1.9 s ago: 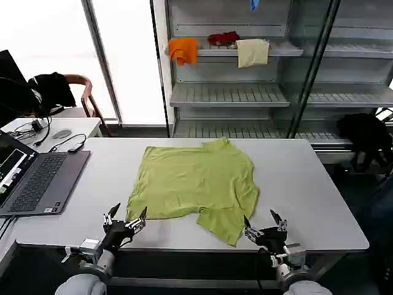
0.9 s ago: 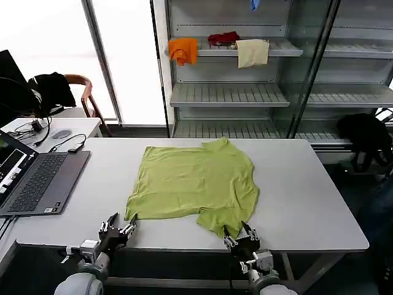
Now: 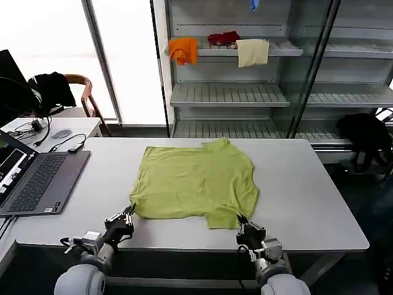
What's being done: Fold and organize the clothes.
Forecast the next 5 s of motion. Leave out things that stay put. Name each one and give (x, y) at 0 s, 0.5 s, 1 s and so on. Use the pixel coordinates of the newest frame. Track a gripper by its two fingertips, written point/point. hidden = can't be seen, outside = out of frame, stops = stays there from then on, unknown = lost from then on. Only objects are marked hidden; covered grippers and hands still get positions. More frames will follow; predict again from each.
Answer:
green T-shirt: (196, 183) (196, 176) (196, 173) (195, 170) (195, 169) (195, 169) (195, 169) (196, 171) (197, 173) (197, 177) (190, 194)
robot's left gripper: (134, 202)/(134, 202) (133, 185)/(133, 185) (133, 173)/(133, 173) (124, 172)/(143, 172) (122, 171)/(140, 171) (123, 176)/(141, 177) (127, 182)/(146, 183) (138, 186)/(138, 186) (141, 188)/(141, 188) (134, 195)/(134, 195) (121, 218)/(121, 218)
robot's right gripper: (239, 208)/(239, 208) (237, 188)/(237, 188) (236, 175)/(236, 175) (223, 170)/(242, 166) (224, 162)/(242, 158) (231, 164)/(250, 161) (243, 182)/(259, 179) (248, 187)/(248, 187) (248, 189)/(248, 189) (250, 196)/(250, 196) (247, 214)/(247, 214)

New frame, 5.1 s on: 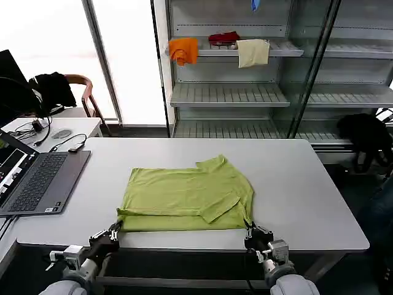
green T-shirt: (189, 197) (185, 200) (185, 200) (185, 200) (185, 200) (185, 200) (185, 200) (185, 200) (183, 199) (182, 198) (182, 202)
robot's left gripper: (118, 221)/(122, 221) (98, 223)/(121, 223) (94, 201)/(117, 201) (109, 174)/(129, 176) (119, 167)/(137, 169) (121, 168)/(139, 170) (129, 169)/(139, 170) (136, 170)/(136, 170) (134, 166)/(135, 166) (132, 163)/(132, 163) (129, 171)/(129, 171)
robot's right gripper: (235, 220)/(255, 215) (233, 226)/(254, 219) (236, 202)/(258, 195) (220, 170)/(240, 165) (212, 158)/(230, 154) (217, 159)/(234, 155) (224, 161)/(224, 161) (221, 165)/(221, 165) (217, 162)/(217, 162) (212, 155)/(212, 155) (215, 164)/(215, 164)

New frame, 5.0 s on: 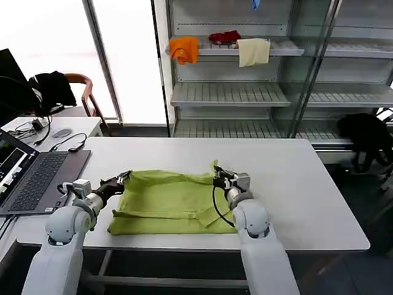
green T-shirt: (182, 202) (182, 208) (183, 211) (183, 212) (183, 212) (184, 212) (184, 212) (185, 212) (181, 211) (142, 205) (123, 202)
robot's left gripper: (129, 171)/(129, 171) (124, 182)/(124, 182) (125, 191)/(125, 191) (116, 193)/(135, 197) (110, 192)/(130, 196) (110, 201)/(131, 201) (122, 203)/(126, 203) (129, 205)/(129, 205) (127, 200)/(127, 200) (87, 183)/(87, 183) (71, 168)/(71, 168)
robot's right gripper: (215, 164)/(215, 164) (222, 180)/(222, 180) (226, 186)/(226, 186) (224, 195)/(245, 190) (239, 193)/(260, 187) (252, 175)/(274, 173) (252, 175)/(274, 174) (253, 174)/(274, 173) (254, 173)/(276, 171) (255, 172)/(277, 169) (251, 179)/(272, 176)

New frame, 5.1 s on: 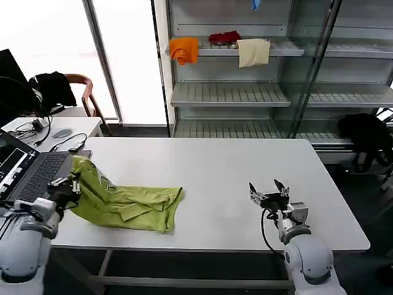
green T-shirt: (121, 202) (131, 204) (141, 206) (145, 207) stops
robot's left gripper: (81, 170)/(81, 170) (133, 183)/(133, 183) (155, 190)/(155, 190) (162, 192)/(172, 196) (172, 198)/(193, 205) (164, 186)/(186, 193) (124, 188)/(145, 190) (114, 194)/(134, 194) (113, 197)/(132, 197) (128, 200)/(128, 200) (132, 199)/(132, 199)
robot's right gripper: (251, 180)/(273, 177) (251, 184)/(272, 181) (247, 184)/(267, 181) (246, 186)/(266, 182) (246, 186)/(266, 183) (243, 186)/(264, 183) (242, 185)/(263, 182) (244, 185)/(264, 181) stops

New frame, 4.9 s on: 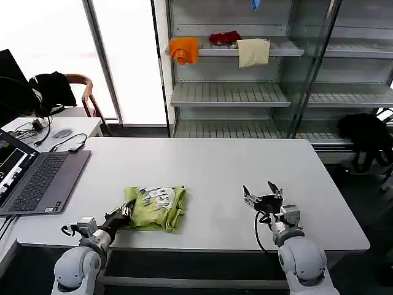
green T-shirt: (152, 208) (126, 198) (86, 187) (78, 184) (104, 193) (121, 198) (136, 202) stops
robot's left gripper: (133, 200)/(133, 200) (111, 187)/(111, 187) (68, 167)/(68, 167) (69, 162)/(69, 163) (124, 181)/(128, 184) (167, 179)/(177, 186) (188, 171)/(207, 181) (148, 173)/(167, 182) (137, 184)/(158, 193) (130, 187)/(151, 194) (153, 195)/(173, 201)
robot's right gripper: (245, 183)/(266, 179) (246, 183)/(267, 178) (244, 184)/(265, 180) (249, 188)/(269, 185) (250, 189)/(270, 185) (246, 186)/(266, 182) (241, 183)/(261, 180) (225, 183)/(244, 179) (212, 185)/(231, 181) (194, 181)/(212, 178) (209, 168)/(227, 166)

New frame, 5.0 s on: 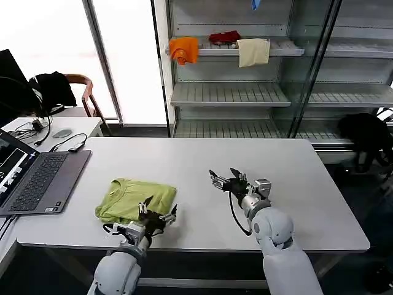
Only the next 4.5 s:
green T-shirt: (136, 202) (136, 202) (136, 202) (136, 202) (144, 203) (166, 206) (166, 206) (166, 206) (169, 206) (173, 206)
robot's left gripper: (153, 195)/(173, 201) (172, 205)/(172, 205) (169, 203)/(169, 203) (165, 200)/(165, 200) (174, 190)/(174, 190) (191, 190)/(209, 198) (170, 184)/(190, 191) (96, 177)/(118, 178) (64, 173)/(88, 172) (61, 174)/(85, 172)
robot's right gripper: (209, 168)/(227, 166) (219, 164)/(238, 162) (222, 164)/(240, 163) (222, 165)/(241, 164) (227, 167)/(246, 166) (231, 169)/(250, 168) (212, 178)/(230, 177) (188, 194)/(205, 193) (192, 199)/(192, 199) (198, 198)/(198, 198)

